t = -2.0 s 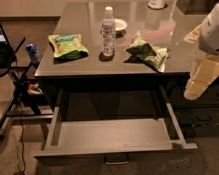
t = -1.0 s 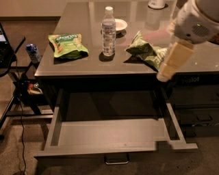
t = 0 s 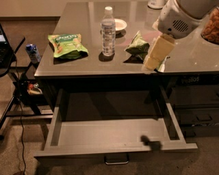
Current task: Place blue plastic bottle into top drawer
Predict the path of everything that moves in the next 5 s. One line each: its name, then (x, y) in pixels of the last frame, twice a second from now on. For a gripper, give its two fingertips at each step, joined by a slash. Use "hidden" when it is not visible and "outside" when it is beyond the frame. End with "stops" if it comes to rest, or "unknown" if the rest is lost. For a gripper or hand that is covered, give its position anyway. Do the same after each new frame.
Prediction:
robot gripper: (146, 71)/(154, 26) (139, 65)/(152, 25) (133, 58)/(150, 22) (130, 54)/(148, 20) (128, 54)/(146, 22) (113, 50)/(131, 20) (104, 46)/(116, 21) (100, 44)/(114, 21) (99, 43)/(113, 21) (100, 41)/(111, 25) (101, 39)/(108, 28)

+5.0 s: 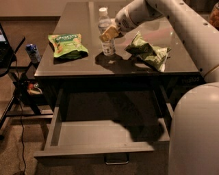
clear plastic bottle with white cap: (106, 33) (106, 35) (108, 38) (111, 43) (111, 44) (119, 51) (128, 62) (128, 68) (131, 88) (132, 98) (131, 104)
robot gripper: (101, 39)/(108, 28) (101, 41)/(108, 30) (102, 44)/(110, 32) (104, 50)/(112, 38) (105, 51)/(113, 38) (111, 58)/(120, 45) (119, 68)/(128, 55) (120, 74)/(129, 61) (123, 93)/(131, 81) (124, 102)/(132, 91) (123, 106)/(132, 96)

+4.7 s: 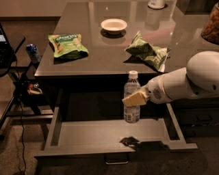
clear plastic bottle with white cap: (132, 98) (131, 106) (130, 111) (128, 112) (126, 110) (124, 108) (124, 108) (124, 110) (123, 111) stops
robot gripper: (124, 102)/(132, 91) (122, 108)/(132, 99) (122, 113)/(132, 104) (120, 112)/(131, 104) (118, 109)/(130, 103) (116, 107)/(129, 101) (116, 107)/(129, 102) (115, 109)/(129, 104) (115, 110)/(129, 106) stops

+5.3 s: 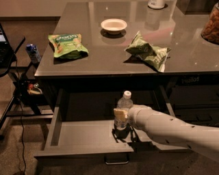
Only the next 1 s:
robot gripper: (115, 111)/(129, 107) (111, 113)/(136, 106) (107, 116)/(143, 105)

